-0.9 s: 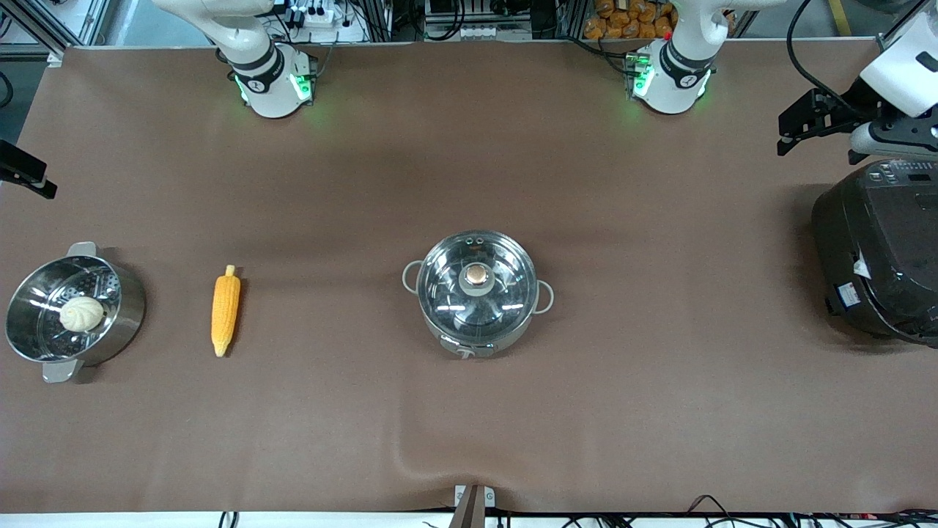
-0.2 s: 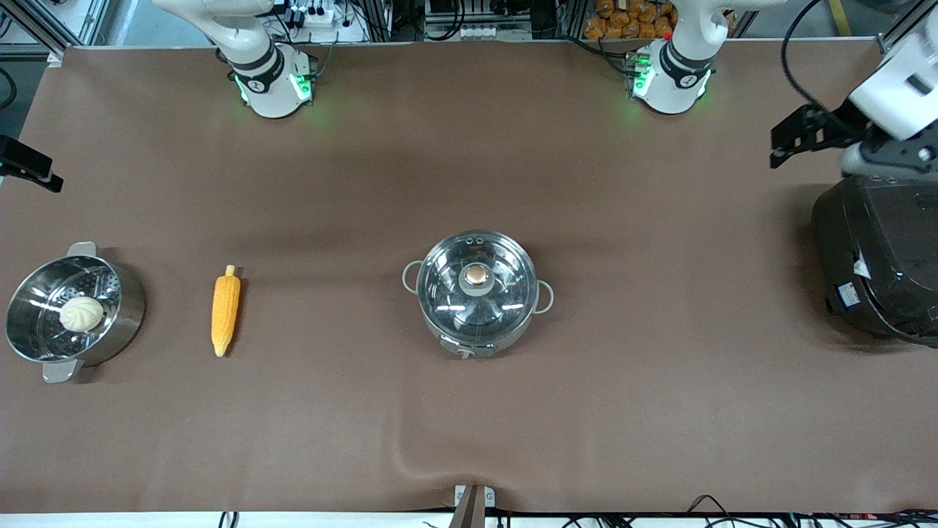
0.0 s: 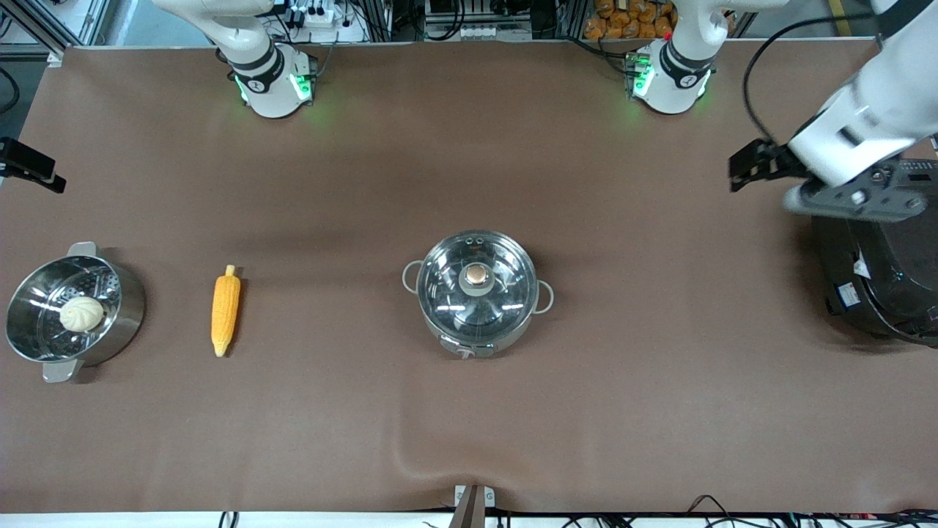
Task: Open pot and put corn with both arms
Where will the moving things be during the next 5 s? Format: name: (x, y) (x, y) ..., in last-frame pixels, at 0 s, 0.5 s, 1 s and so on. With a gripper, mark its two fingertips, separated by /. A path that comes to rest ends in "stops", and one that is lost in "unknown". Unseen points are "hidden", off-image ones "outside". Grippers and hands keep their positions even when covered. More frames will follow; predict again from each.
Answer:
yellow corn cob: (224, 311) (224, 311) (224, 311) (224, 311) (224, 311) (230, 311) (234, 308) (340, 294) (434, 285) (473, 286) (471, 290)
glass pot lid with knob: (476, 282) (476, 282) (476, 282) (476, 282) (476, 282) (479, 282) (540, 299) (637, 320) (668, 323) (663, 322) (663, 331)
robot's left gripper: (730, 190)/(792, 196) (595, 252)/(651, 256) (474, 273)/(521, 278) (454, 277)/(498, 284) (459, 279)/(486, 281) (463, 277)/(487, 278) (516, 284)/(544, 281) (645, 330)/(670, 322) (670, 325)/(694, 317) (660, 325)/(681, 318) (661, 331)/(687, 323)
robot's right gripper: (0, 187)/(62, 188) (60, 222)/(112, 223) (139, 264)/(181, 266) (179, 287)/(218, 287) (200, 302)/(237, 300) (219, 304)/(237, 303) (210, 298)/(225, 295) (325, 285)/(341, 283) (472, 264)/(487, 264) (468, 274)/(483, 275) (438, 275)/(478, 281)

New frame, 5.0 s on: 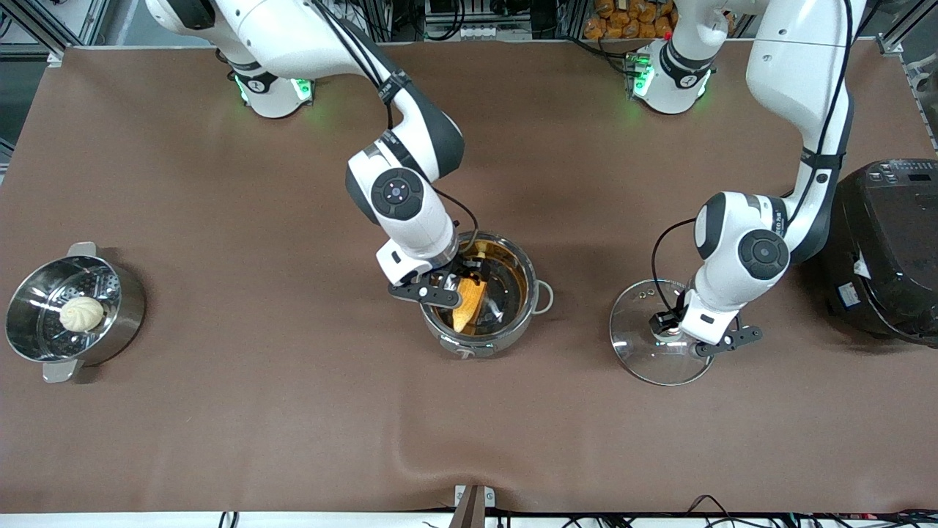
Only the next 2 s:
robot's left gripper: (660, 331)/(688, 322) (686, 312)/(730, 300) (731, 236)/(787, 231) (779, 183)/(845, 186) (766, 169)/(833, 176)
robot's right gripper: (435, 274)/(475, 281) (335, 284)/(381, 295) (138, 278)/(192, 283) (44, 216)/(105, 220) (55, 189)/(112, 193)

